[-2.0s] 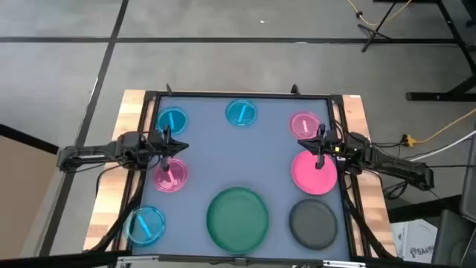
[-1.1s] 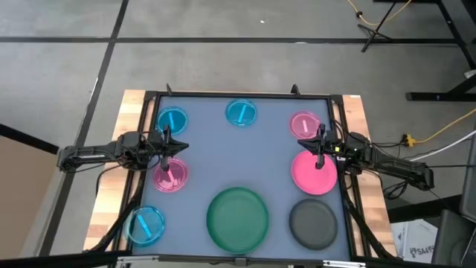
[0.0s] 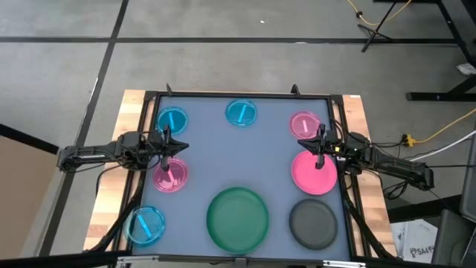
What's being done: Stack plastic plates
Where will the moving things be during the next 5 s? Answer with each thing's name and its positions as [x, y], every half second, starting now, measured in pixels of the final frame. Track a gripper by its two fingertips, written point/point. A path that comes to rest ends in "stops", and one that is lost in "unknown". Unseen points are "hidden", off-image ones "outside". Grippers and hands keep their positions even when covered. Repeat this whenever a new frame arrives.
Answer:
large green plate: [237, 220] [237, 220] [237, 220] [237, 220] [237, 220] [237, 220] [237, 220] [237, 220] [239, 217] [241, 214] [239, 182]
robot's right gripper: [298, 142]/[298, 142] [300, 139]/[300, 139] [291, 137]/[291, 137] [265, 154]/[265, 154] [249, 168]/[249, 168] [246, 182]/[246, 174] [242, 187]/[242, 178] [241, 189]/[242, 182] [242, 187]/[242, 185] [240, 181]/[241, 181] [243, 149]/[243, 149]

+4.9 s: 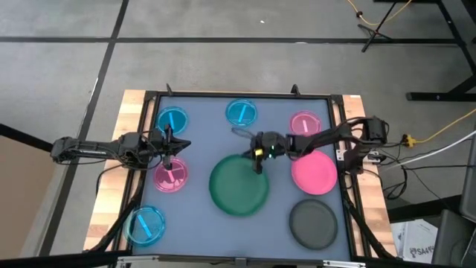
large green plate: [239, 185] [241, 168] stops
opaque pink plate: [314, 172] [314, 172] [314, 172] [314, 172] [314, 172] [314, 171] [311, 174] [306, 175] [302, 176] [294, 171] [278, 165]
robot's right gripper: [242, 155]/[242, 155] [247, 141]/[247, 141] [246, 143]/[247, 140] [285, 146]/[286, 141] [300, 153]/[301, 147] [301, 156]/[301, 151] [301, 160]/[301, 157] [300, 156]/[300, 156] [300, 155]/[300, 155] [294, 149]/[294, 149] [278, 142]/[278, 142]

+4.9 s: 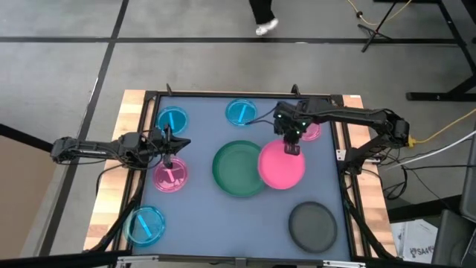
opaque pink plate: [281, 165] [268, 167] [254, 169] [243, 170] stops
robot's right gripper: [284, 143]/[284, 143] [258, 141]/[258, 141] [251, 146]/[251, 146] [249, 148]/[249, 148] [249, 149]/[249, 147] [259, 151]/[260, 146] [286, 178]/[286, 174] [301, 196]/[301, 191] [312, 203]/[313, 198] [312, 204]/[313, 199] [310, 205]/[310, 202]

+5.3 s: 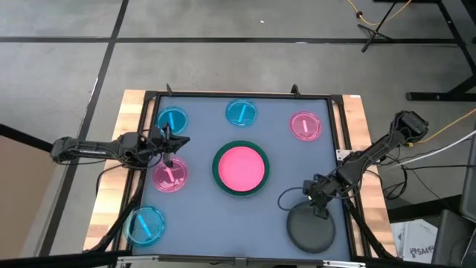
dark gray plate: [311, 227] [288, 206] [266, 185] [250, 172] [245, 170] [242, 170] stops
robot's left gripper: [190, 139]/[190, 139] [190, 138]/[190, 138] [190, 138]/[190, 138] [190, 138]/[190, 138] [189, 138]/[189, 138] [189, 136]/[189, 137] [192, 143]/[191, 150] [199, 154]/[199, 161] [199, 177]/[199, 184] [180, 189]/[182, 196] [175, 186]/[178, 192]
robot's right gripper: [310, 205]/[310, 204] [291, 191]/[291, 190] [273, 162]/[273, 162] [255, 149]/[255, 149] [251, 150]/[251, 150] [249, 149]/[251, 145] [241, 166]/[242, 158] [242, 178]/[242, 169] [242, 182]/[242, 174] stops

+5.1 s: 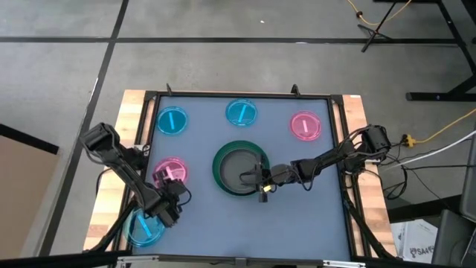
translucent pink plate: [170, 174] [170, 173] [173, 169] [186, 168] [208, 169] [230, 169] [243, 169] stops
robot's left gripper: [174, 185]/[177, 191] [174, 183]/[176, 188] [173, 184]/[173, 184] [190, 181]/[190, 181] [225, 182]/[225, 182] [238, 181]/[238, 181] [237, 184]/[236, 188] [220, 179]/[220, 184] [195, 148]/[197, 153] [183, 134]/[185, 138] [179, 131]/[180, 135]
robot's right gripper: [241, 183]/[241, 175] [242, 183]/[242, 175] [242, 184]/[242, 176] [258, 199]/[257, 190] [266, 209]/[266, 200] [269, 210]/[269, 202] [268, 206]/[270, 197] [265, 195]/[268, 187] [262, 190]/[265, 183] stops

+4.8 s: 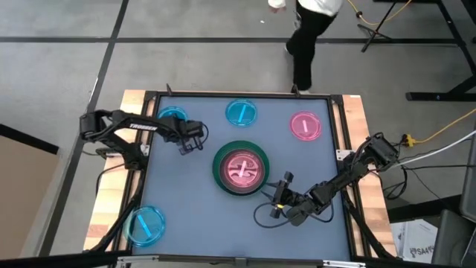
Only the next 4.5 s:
translucent blue plate: [172, 121] [173, 121] [174, 119] [175, 117] [187, 120] [210, 137] [232, 158] [244, 170] stops
robot's left gripper: [181, 131]/[182, 135] [179, 129]/[181, 133] [178, 127]/[179, 130] [179, 128]/[179, 129] [187, 132]/[187, 132] [208, 150]/[208, 150] [227, 180]/[227, 180] [237, 185]/[237, 185] [238, 183]/[238, 185] [229, 179]/[229, 183]
robot's right gripper: [262, 191]/[265, 184] [262, 190]/[265, 183] [262, 190]/[265, 183] [262, 190]/[265, 183] [263, 192]/[266, 185] [270, 207]/[271, 199] [271, 212]/[272, 204] [271, 215]/[272, 206] [271, 214]/[272, 206] [270, 210]/[272, 202]

